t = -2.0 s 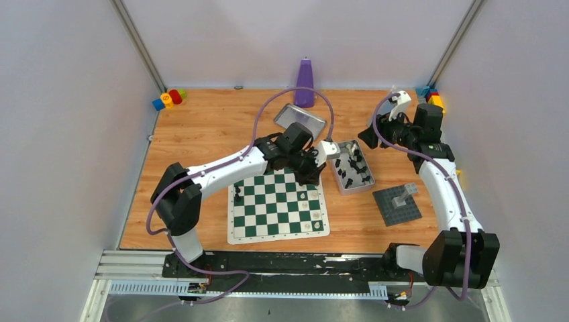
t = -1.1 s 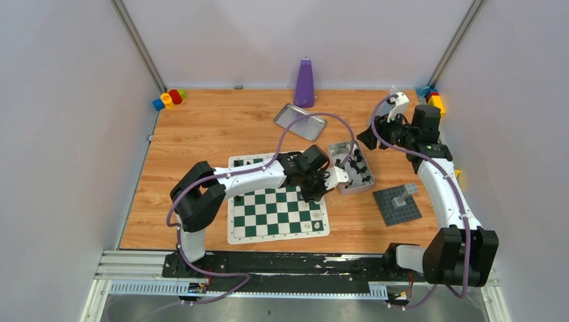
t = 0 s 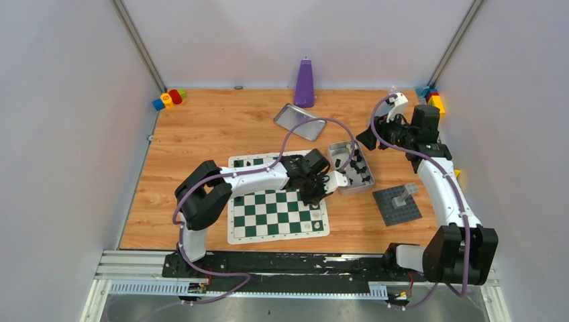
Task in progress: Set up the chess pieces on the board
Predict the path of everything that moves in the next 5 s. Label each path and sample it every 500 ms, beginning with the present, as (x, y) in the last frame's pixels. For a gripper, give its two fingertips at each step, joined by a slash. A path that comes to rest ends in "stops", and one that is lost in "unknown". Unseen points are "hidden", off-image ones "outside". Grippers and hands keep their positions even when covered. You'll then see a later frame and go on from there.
white pawn: (352, 171) (352, 171) (352, 171) (352, 171) (352, 171) hidden hidden hidden hidden hidden (351, 159)
robot's left gripper: (318, 204)/(318, 204) (317, 202)/(317, 206) (315, 186)/(318, 197) (300, 157)/(305, 171) (292, 153)/(299, 167) (291, 152)/(297, 166) (288, 151)/(295, 165) (286, 152)/(293, 165) (285, 150)/(292, 164) (289, 150)/(297, 163) (324, 153)/(331, 157)
robot's right gripper: (357, 137)/(368, 132) (357, 137)/(368, 132) (353, 140)/(364, 136) (344, 160)/(353, 156) (342, 169)/(349, 165) (341, 168)/(348, 164) (340, 168)/(346, 162) (341, 166)/(343, 164) (345, 168)/(346, 167) (351, 163)/(352, 162) (353, 162)/(355, 161)

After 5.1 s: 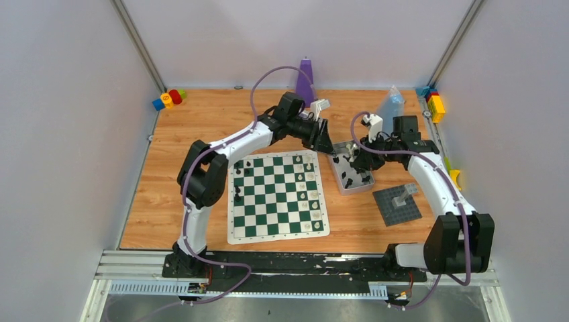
white pawn: (351, 159) (351, 159) (351, 158) (346, 159) (340, 163) hidden hidden hidden hidden (291, 203) (291, 203)
robot's left gripper: (331, 152)/(337, 155) (345, 157)/(349, 155) (350, 154)/(351, 154) (348, 157)/(350, 156) (314, 149)/(320, 150) (226, 125)/(241, 127) (206, 130)/(224, 131) (206, 130)/(224, 132) (206, 132)/(224, 134) (218, 137)/(233, 142) (271, 166)/(278, 180)
robot's right gripper: (353, 164)/(355, 163) (354, 164)/(355, 163) (356, 164)/(357, 163) (358, 164)/(360, 163) (349, 169)/(350, 168) (310, 184)/(310, 182) (293, 197)/(292, 195) (296, 199)/(295, 196) (292, 202)/(289, 194) (306, 172)/(309, 163) (349, 148)/(356, 144)

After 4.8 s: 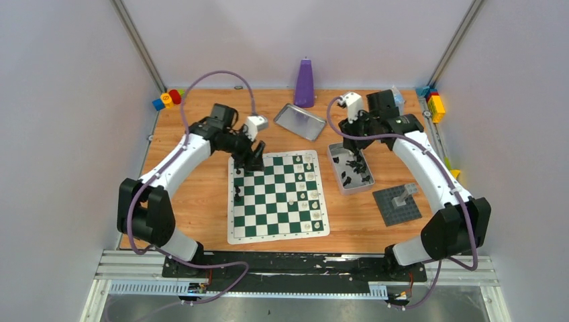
white pawn: (291, 203) (291, 203) (291, 203) (291, 203) hidden hidden hidden (305, 215) stops
robot's left gripper: (254, 157)/(264, 169) (283, 183)/(288, 196) (292, 193)/(295, 203) (293, 197)/(294, 202) (294, 203)/(294, 203) (301, 210)/(301, 210) (311, 213)/(311, 213) (310, 214)/(310, 214) (309, 215)/(309, 215) (308, 214)/(308, 216) (309, 199)/(309, 213)
robot's right gripper: (343, 146)/(350, 141) (351, 152)/(358, 149) stops

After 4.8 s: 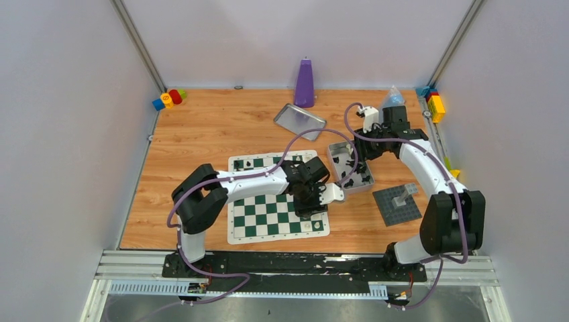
tall white chess piece: (349, 148) hidden hidden hidden hidden hidden hidden (292, 157) stops
robot's left gripper: (308, 206)/(308, 218) (301, 177)/(304, 194) (290, 165)/(295, 182) (289, 166)/(294, 183) (288, 168)/(293, 184) (284, 163)/(290, 179) (270, 148)/(279, 159) (285, 149)/(291, 155) (289, 154)/(291, 156) stops
robot's right gripper: (352, 157)/(358, 154) (348, 148)/(355, 145) (347, 151)/(352, 149) (348, 150)/(352, 148) (348, 152)/(351, 150) (349, 150)/(351, 149) (328, 151)/(330, 149) (292, 159)/(293, 157) (290, 160)/(291, 158) (290, 160)/(291, 157) (292, 155)/(297, 146)

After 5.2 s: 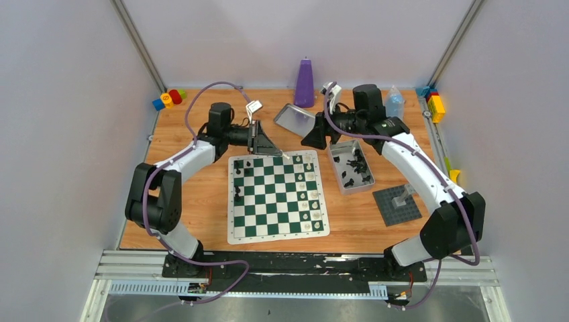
tall white chess piece: (286, 156) (286, 144) (286, 141) (286, 143) (285, 144) (284, 144) (287, 143) (297, 141) hidden hidden (312, 181)
robot's left gripper: (282, 154)/(282, 154) (282, 142)/(282, 142) (282, 140)/(282, 139) (282, 142)/(281, 141) (281, 142)/(281, 141) (281, 142)/(281, 142) (284, 151)/(285, 151) (278, 149)/(282, 153) (231, 132)/(244, 133) (214, 136)/(230, 134) (214, 135)/(230, 134)
robot's right gripper: (301, 143)/(309, 134) (291, 148)/(295, 144) (290, 148)/(291, 147) (289, 146)/(291, 145) (287, 147)/(288, 146) (287, 146)/(287, 146) (291, 144)/(292, 143) (299, 141)/(301, 140) (311, 156)/(313, 154) (310, 173)/(312, 171) (312, 180)/(313, 178)

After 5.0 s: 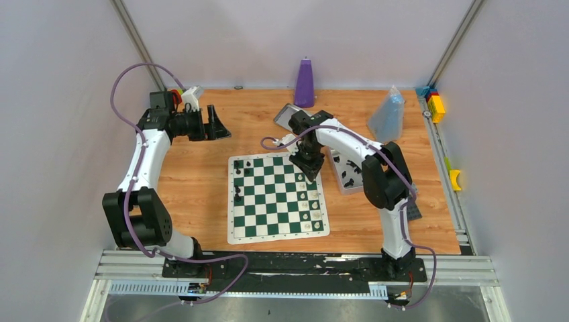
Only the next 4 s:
robot's left gripper: (214, 135)/(230, 134) (214, 135)/(230, 134) (214, 135)/(230, 134) (214, 135)/(230, 134) (214, 135)/(230, 134) (201, 132)/(221, 133) (174, 127)/(200, 130) (168, 139)/(195, 142) (169, 147)/(197, 152)
robot's right gripper: (312, 180)/(313, 178) (313, 184)/(315, 182) (313, 184)/(315, 182) (313, 185)/(316, 180) (309, 183)/(314, 176) (327, 139)/(341, 130) (361, 120)/(385, 116) (381, 130)/(409, 129) (375, 142)/(402, 139)

